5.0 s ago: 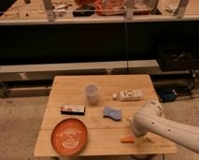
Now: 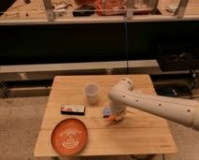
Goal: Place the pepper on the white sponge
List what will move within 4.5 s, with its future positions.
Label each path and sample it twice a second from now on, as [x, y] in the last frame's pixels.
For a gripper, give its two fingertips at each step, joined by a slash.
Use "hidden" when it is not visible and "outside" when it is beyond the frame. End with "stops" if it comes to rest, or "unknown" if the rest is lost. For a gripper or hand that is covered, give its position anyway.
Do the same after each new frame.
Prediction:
orange pepper: [116, 117] [115, 118] [114, 118] [114, 118] [107, 117] [106, 116] [106, 114] [109, 111] [111, 110] [112, 110]
robot's right gripper: [114, 117]/[113, 116] [113, 117]/[112, 116] [113, 118]/[112, 116] [112, 118]/[111, 117] [106, 118]/[105, 117] [104, 117]/[103, 116] [105, 114]/[104, 113] [110, 115]/[104, 108] [115, 119]/[102, 103] [116, 119]/[103, 104]

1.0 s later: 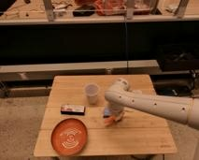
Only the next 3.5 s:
orange pepper: [114, 118] [114, 118] [107, 117] [106, 116] [106, 114] [109, 111] [111, 110] [112, 110]
robot's right gripper: [113, 118]/[112, 116] [112, 118]/[111, 117] [106, 118]/[105, 117] [104, 117]/[103, 116] [105, 114]/[104, 113] [110, 115]/[104, 108] [115, 119]/[102, 103] [116, 119]/[103, 104]

